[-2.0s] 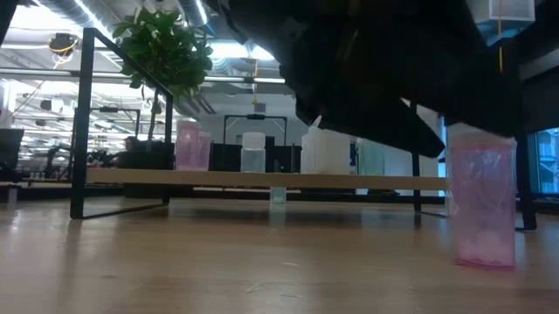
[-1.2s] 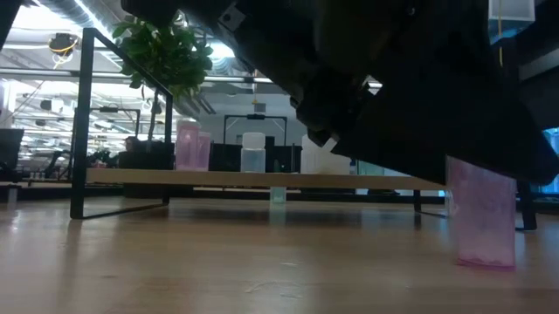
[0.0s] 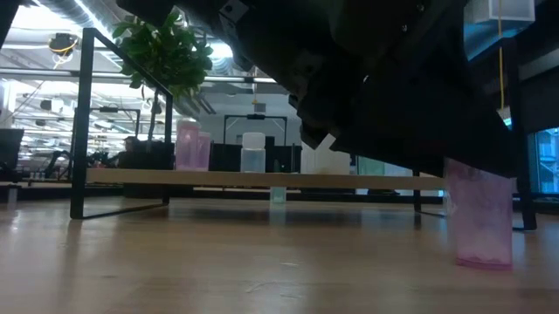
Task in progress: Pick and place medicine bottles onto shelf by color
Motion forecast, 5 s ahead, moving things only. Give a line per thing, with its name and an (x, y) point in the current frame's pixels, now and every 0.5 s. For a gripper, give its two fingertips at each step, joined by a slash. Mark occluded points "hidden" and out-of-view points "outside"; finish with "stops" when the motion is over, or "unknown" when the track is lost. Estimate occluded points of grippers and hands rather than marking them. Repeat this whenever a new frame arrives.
pink medicine bottle: (480, 200) (480, 186) (394, 117) (287, 35) (204, 16) (163, 37) (169, 57) (180, 72) (169, 84) (157, 95) (162, 93)
robot's left gripper: (477, 166)/(520, 158) (483, 158)/(513, 153) (436, 35)/(463, 8) outside (207, 6)/outside (165, 22)/(173, 14) (173, 49)/(182, 44) (187, 67)/(198, 62) (160, 85)/(171, 81) (159, 88)/(169, 84) (167, 85)/(177, 80)

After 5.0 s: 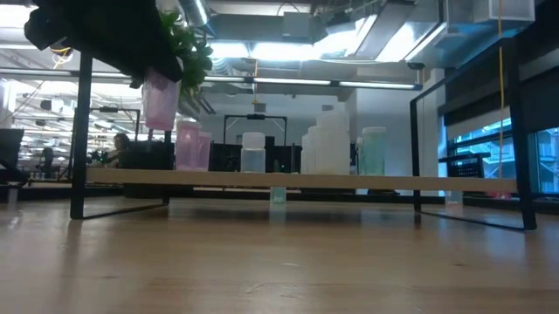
pink medicine bottle: (162, 93) (170, 95) (188, 109) (193, 90) (200, 84) (194, 76) (183, 26) (187, 54) (172, 78) (165, 104) (170, 123)
robot's left gripper: (167, 85)/(177, 80) (175, 86)/(185, 82) (192, 101)/(203, 98) (197, 68)/(208, 64) (203, 84)/(213, 82) (212, 82)/(221, 80) (186, 8)/outside (191, 37)/(202, 27) (159, 69)/(171, 63) (172, 88)/(185, 86) (168, 111)/(180, 110)

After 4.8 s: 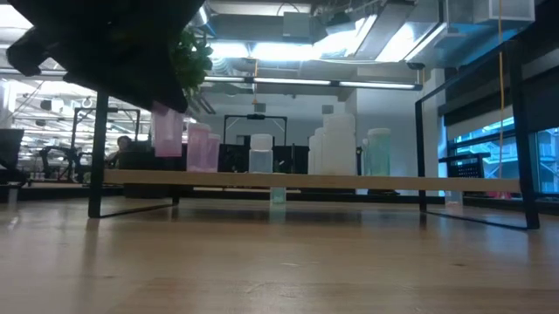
pink medicine bottle: (168, 123) (173, 124) (178, 125) (178, 128) (179, 131) (181, 136) (183, 139) stops
robot's left gripper: (170, 109)/(183, 108) (171, 112)/(184, 111) (176, 114)/(189, 113) (179, 116)/(192, 115) (175, 123)/(188, 123) (183, 128)/(197, 128) (177, 130)/(196, 130) (167, 129)/(200, 128) (160, 117)/(193, 115) (159, 73)/(190, 66) outside

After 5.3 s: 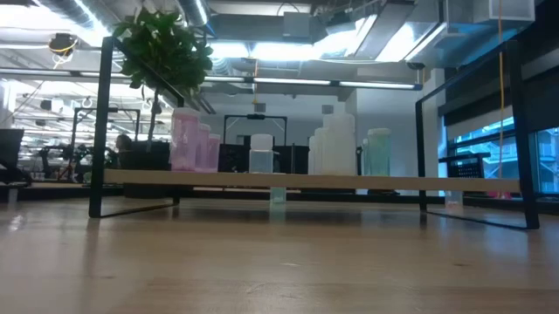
robot's right gripper: outside outside outside outside (371, 2)/(377, 18) (332, 36)/(337, 51) (367, 31)/(373, 47) (399, 81)/(414, 87) (412, 104)/(427, 107) (422, 118)/(438, 119) (430, 157)/(447, 157)

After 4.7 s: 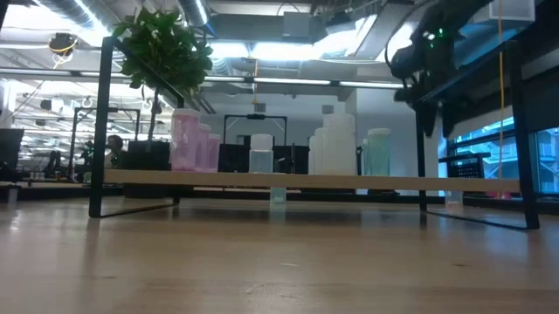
robot's left gripper: outside outside outside (246, 12)/(263, 16) stops
robot's right gripper: (428, 137)/(445, 138) (430, 159)/(447, 158) (431, 159)/(448, 158) (430, 159)/(447, 158) (430, 159)/(447, 158) (427, 159)/(445, 158) (427, 159)/(447, 158) (428, 169)/(450, 168) (429, 169)/(451, 168) (420, 168)/(439, 168) (423, 169)/(438, 167)

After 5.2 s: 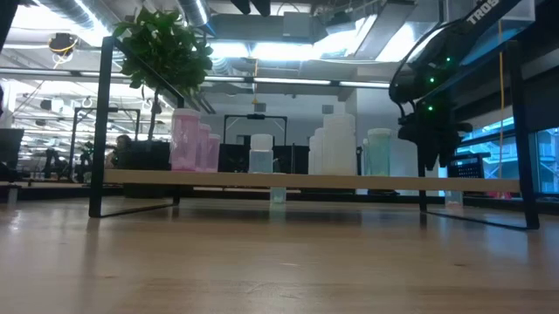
robot's right gripper: (429, 171)/(442, 168) (435, 172)/(443, 168) (436, 172)/(442, 168) (440, 172)/(441, 167) (438, 171)/(441, 166) (440, 172)/(449, 168) (442, 171)/(454, 166) (443, 184)/(454, 176) (446, 191)/(456, 184) (446, 191)/(453, 187) (446, 191)/(451, 187)

